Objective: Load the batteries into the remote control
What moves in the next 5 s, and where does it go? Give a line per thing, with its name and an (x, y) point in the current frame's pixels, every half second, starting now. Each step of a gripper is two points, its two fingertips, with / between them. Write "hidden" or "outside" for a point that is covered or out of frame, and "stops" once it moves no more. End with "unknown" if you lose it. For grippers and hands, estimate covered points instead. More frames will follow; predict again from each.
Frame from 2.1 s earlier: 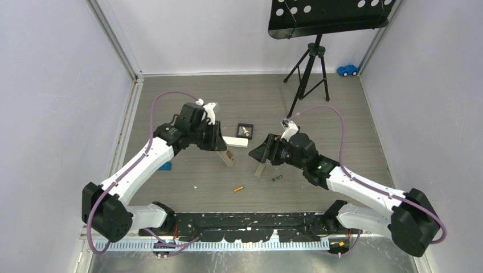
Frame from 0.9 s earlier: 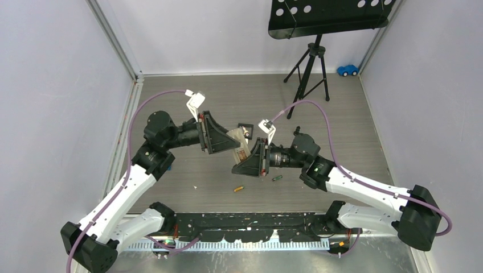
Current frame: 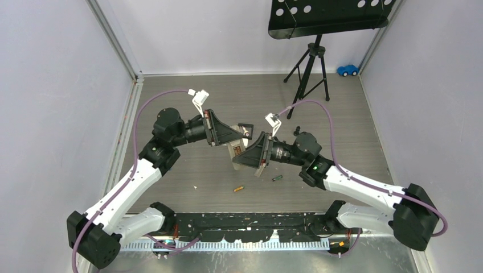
beige remote control: (237, 147) (233, 148) (228, 150) (227, 149) (210, 146) (194, 148) (191, 151) (191, 151) (192, 152) (198, 154) (220, 158)
orange battery: (239, 189) (239, 189) (239, 189) (239, 189) (239, 189) (239, 189) (239, 189) (239, 190) (241, 189) (242, 186) (243, 165)
robot's left gripper: (241, 133)/(242, 134) (232, 134)/(235, 136) (231, 136)/(233, 137) (230, 135)/(233, 137) (215, 130)/(219, 130) (188, 131)/(193, 130) (187, 134)/(192, 133) (186, 134)/(191, 133) (189, 135)/(194, 134) (194, 137)/(199, 136) (227, 143)/(230, 144)
robot's right gripper: (233, 158)/(235, 155) (267, 144)/(276, 147) (281, 169)/(289, 173) (275, 171)/(283, 175) (248, 175)/(259, 173) (235, 179)/(245, 180) (234, 186)/(243, 188) (237, 184)/(241, 185) (239, 185)/(246, 185) (243, 185)/(245, 185) (247, 155)/(248, 155)

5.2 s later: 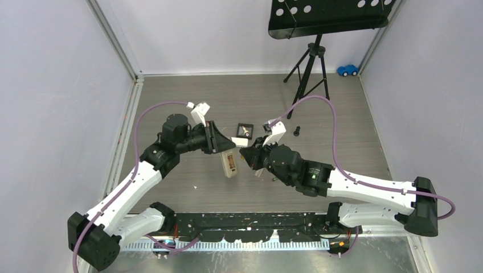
beige remote control: (228, 160) (230, 164) (232, 162) (232, 162) (233, 156) (234, 154) stops
orange battery: (244, 157) (236, 160) (237, 164) (237, 165) (239, 159) (239, 156) stops
robot's left gripper: (232, 144)/(235, 144) (233, 148)/(236, 147) (235, 148)/(238, 146) (236, 148)/(238, 146) (237, 142)/(239, 139) (231, 135)/(233, 132) (230, 133)/(232, 130) (232, 136)/(235, 134) (234, 135)/(236, 133) stops
robot's right gripper: (242, 150)/(243, 149) (233, 151)/(235, 150) (234, 154)/(235, 153) (234, 158)/(240, 154) (235, 149)/(251, 152) (246, 149)/(256, 163) (244, 139)/(246, 157) (232, 139)/(234, 156) (231, 139)/(232, 155) stops

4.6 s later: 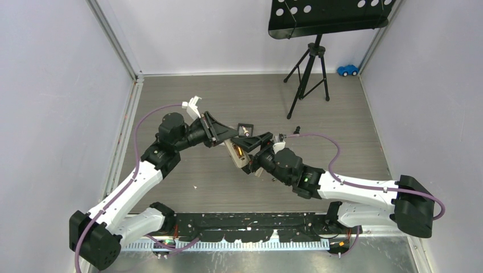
beige remote control: (236, 152) (236, 152) (237, 151) (238, 151) (237, 155) (233, 162) (232, 165) (232, 165) (226, 160) stops
orange battery: (239, 152) (240, 152) (240, 152) (241, 152) (239, 155) (236, 163) (235, 166) (234, 166) (229, 162) stops
robot's left gripper: (236, 134)/(238, 132) (236, 135)/(238, 133) (238, 138)/(239, 135) (238, 137)/(239, 133) (238, 139)/(239, 136) (238, 146)/(240, 145) (239, 148)/(240, 148) (239, 147)/(240, 147) (230, 143)/(233, 143) stops
robot's right gripper: (232, 139)/(232, 153) (233, 141)/(232, 152) (235, 143)/(234, 150) (236, 142)/(235, 146) (239, 145)/(241, 155) (241, 154)/(250, 153) (234, 166)/(244, 159) (236, 163)/(242, 159) (243, 156)/(257, 152) (274, 161)/(287, 167) (274, 177)/(280, 180)

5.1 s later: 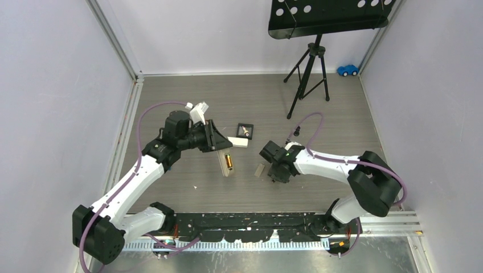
beige remote control: (225, 160) (227, 160) (236, 157) (240, 156) (241, 156) (241, 156) (241, 155) (241, 146) (238, 131) stops
orange battery: (229, 161) (230, 162) (238, 158) (243, 157) (244, 157) (244, 157) (244, 156) (244, 146) (240, 129) stops
green and black battery: (277, 178) (276, 178) (262, 159) (246, 159) (243, 158) (242, 158) (242, 157) (243, 147) (239, 131) stops
robot's left gripper: (228, 144)/(231, 143) (229, 144)/(232, 144) (238, 142)/(240, 140) (242, 140)/(244, 139) (243, 141)/(244, 139) (243, 141)/(244, 139) (243, 141)/(244, 139) (241, 132)/(241, 128) (234, 117)/(233, 114) stops
robot's right gripper: (273, 177)/(278, 179) (274, 176)/(274, 177) (262, 155)/(262, 155) (245, 156)/(246, 156) (243, 160)/(246, 159) (242, 159)/(246, 158) (239, 155)/(245, 153) (251, 142)/(265, 143) (244, 136)/(252, 143) (241, 131)/(245, 139) (240, 131)/(243, 138)

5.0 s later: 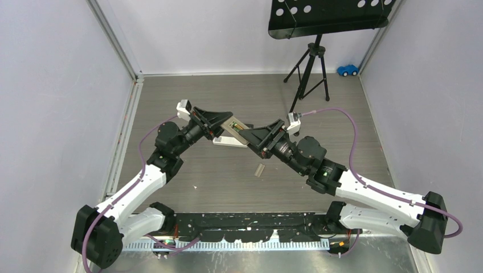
beige remote control: (238, 130) (238, 130) (238, 130) (238, 135) (239, 145) (239, 152) (239, 154) (238, 156) (237, 156) (232, 152) (223, 156)
orange battery: (239, 127) (239, 128) (239, 128) (240, 134) (242, 145) (242, 153) (241, 155) (241, 157) (240, 157) (236, 152) (227, 156)
green and black battery: (238, 129) (238, 130) (238, 130) (238, 135) (239, 146) (240, 154) (239, 156) (239, 158) (238, 158) (234, 153) (225, 156)
robot's left gripper: (233, 117)/(232, 113) (233, 117)/(232, 113) (233, 117)/(232, 114) (234, 117)/(234, 114) (240, 130)/(240, 129) (242, 136)/(243, 135) (242, 136)/(243, 135) (243, 138)/(243, 138) (242, 138)/(243, 138) (234, 135)/(236, 134) (219, 139)/(222, 137)
robot's right gripper: (240, 132)/(242, 138) (240, 130)/(242, 138) (240, 132)/(242, 136) (240, 133)/(244, 139) (242, 145)/(250, 148) (241, 150)/(246, 150) (240, 148)/(248, 148) (239, 157)/(246, 155) (238, 159)/(242, 157) (239, 157)/(251, 155) (256, 150)/(269, 153)

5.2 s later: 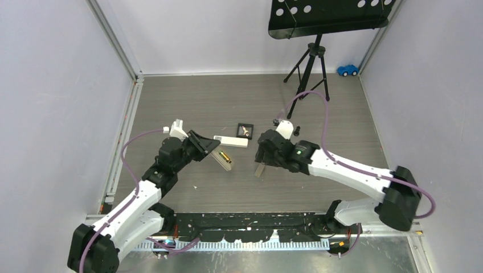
beige remote control: (220, 157) (220, 160) (229, 161) (231, 166) (229, 171) stops
orange battery: (224, 157) (226, 159) (234, 158) (236, 163) (234, 168) (233, 170) (233, 170) (233, 170) (233, 170) (233, 170) hidden
green and black battery: (223, 158) (224, 160) (233, 160) (235, 165) (233, 170) (232, 171) (232, 171) (232, 171) (232, 171) (232, 171) hidden
beige battery cover: (260, 170) (260, 170) (260, 170) (260, 170) (259, 170) (258, 168) (257, 166) (256, 164) (253, 162) (256, 162) (254, 175)
robot's left gripper: (216, 143)/(218, 141) (214, 152)/(217, 149) (221, 149)/(223, 146) (224, 155)/(226, 152) (216, 167)/(225, 152) (206, 180)/(220, 165) (215, 164)/(234, 161) (239, 164)/(253, 163) (250, 164)/(252, 164) (256, 167)/(256, 167) (253, 178)/(254, 178)
robot's right gripper: (258, 155)/(271, 158) (255, 162)/(270, 167) (257, 165)/(268, 168) (260, 163)/(265, 165) (260, 163)/(265, 165) (262, 164)/(267, 165) (264, 163)/(269, 166) (257, 156)/(261, 160) (251, 155)/(255, 158) (255, 153)/(267, 159) (257, 171)/(264, 168)

